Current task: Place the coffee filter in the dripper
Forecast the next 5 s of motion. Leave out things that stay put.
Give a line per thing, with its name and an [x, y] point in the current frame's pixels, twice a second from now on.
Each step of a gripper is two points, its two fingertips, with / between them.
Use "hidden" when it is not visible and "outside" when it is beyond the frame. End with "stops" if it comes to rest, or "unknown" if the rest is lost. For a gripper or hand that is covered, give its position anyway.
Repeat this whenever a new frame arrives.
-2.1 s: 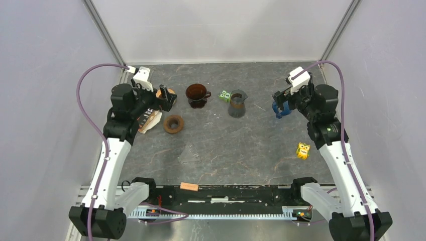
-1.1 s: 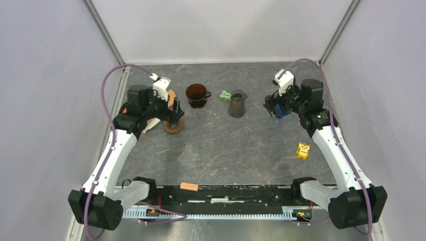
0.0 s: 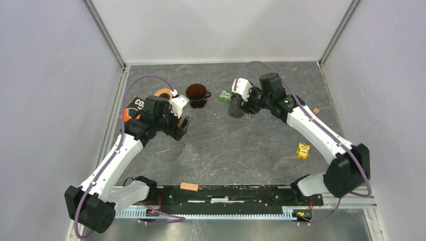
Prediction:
glass carafe: [237, 104] [237, 104] [237, 104] [238, 107] [241, 122] [237, 130] [232, 136] stops
dark wooden ring: [174, 124] [174, 124] [174, 124] [174, 124] [174, 124] [174, 124] [174, 124] [174, 124] [175, 123] [190, 119] [223, 116]
robot's left gripper: [172, 120]/[186, 131] [171, 120]/[185, 131] [170, 121]/[184, 132] [170, 121]/[185, 131] [168, 115]/[184, 125] [165, 120]/[180, 129] [172, 123]/[184, 131] [175, 123]/[186, 129] [179, 127]/[183, 130] [191, 113]/[194, 115] [233, 122]/[236, 126]
robot's right gripper: [241, 109]/[246, 96] [233, 108]/[236, 98] [233, 106]/[236, 99] [236, 107]/[236, 107] [241, 131]/[241, 131] [232, 140]/[232, 139] [234, 142]/[234, 126] [244, 135]/[245, 119] [252, 135]/[255, 119] [263, 131]/[270, 116] [268, 127]/[277, 113]

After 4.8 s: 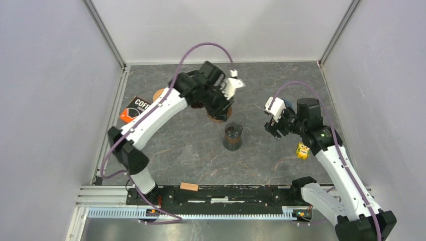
dark wooden ring: [220, 112] [232, 126] stops
robot's left gripper: [223, 115]/[225, 119] [238, 133]/[240, 137] [237, 133]/[240, 136] [237, 134]/[239, 137] [236, 134]/[239, 138] [237, 134]/[240, 138] [235, 130]/[241, 138] [227, 110]/[235, 121] [187, 130]/[196, 137] [186, 141]/[194, 148] [184, 141]/[192, 148]
robot's right gripper: [266, 128]/[274, 114] [272, 126]/[282, 112] [271, 128]/[281, 113] [271, 128]/[282, 114] [271, 128]/[281, 114] [271, 129]/[281, 114] [270, 129]/[280, 115] [277, 121]/[290, 109] [273, 126]/[284, 114] [272, 130]/[282, 117] [271, 131]/[281, 119]

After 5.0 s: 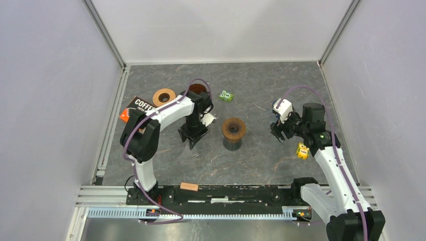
clear glass dripper: [190, 154] [190, 154] [190, 156] [198, 136] [222, 113] [231, 114] [233, 121] [233, 123] stops
robot's left gripper: [185, 142]/[191, 148] [186, 146]/[189, 149] [188, 150]/[188, 150] [193, 131]/[193, 131] [221, 104]/[221, 104] [231, 106]/[231, 106] [232, 113]/[232, 113] [233, 113]/[233, 113] [234, 116]/[234, 116] stops
robot's right gripper: [271, 131]/[281, 119] [271, 131]/[281, 119] [271, 130]/[280, 118] [260, 123]/[267, 106] [247, 121]/[247, 104] [240, 133]/[238, 120] [241, 132]/[240, 127] [240, 130]/[239, 127] [240, 133]/[239, 129] [239, 135]/[239, 133] [239, 135]/[238, 134]

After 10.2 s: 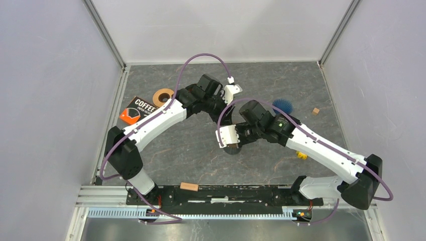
robot's left gripper: [228, 119]/[231, 123] [230, 120]/[230, 121] [231, 120]/[231, 120] [232, 120]/[232, 120] [233, 120]/[233, 120] [232, 121]/[232, 121] [232, 121]/[232, 121] [235, 122]/[235, 122] [228, 123]/[231, 127] [228, 117]/[233, 125] [211, 99]/[220, 108]
robot's right gripper: [237, 135]/[237, 134] [235, 136]/[235, 135] [234, 136]/[234, 136] [234, 136]/[234, 135] [234, 136]/[234, 136] [234, 137]/[234, 136] [234, 137]/[234, 135] [240, 140]/[238, 132] [242, 135]/[240, 124] [246, 137]/[244, 125] [253, 132]/[254, 120]

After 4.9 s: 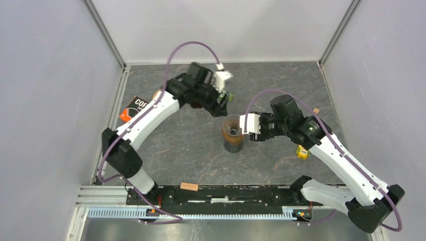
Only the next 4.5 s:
coffee filter box: [140, 114] [140, 114] [140, 114] [140, 114] [138, 113] [138, 113] [139, 113] [140, 108] [150, 106] [164, 114]
robot's left gripper: [217, 104]/[226, 113] [158, 100]/[170, 105] [142, 117]/[153, 124] [141, 113]/[149, 120] [141, 115]/[147, 121] [141, 115]/[146, 119] [143, 117]/[143, 118] [140, 109]/[140, 109] [146, 99]/[146, 99] [164, 115]/[164, 115]
robot's right gripper: [253, 134]/[253, 121] [257, 124]/[261, 113] [256, 127]/[260, 116] [255, 128]/[259, 117] [254, 129]/[258, 118] stops

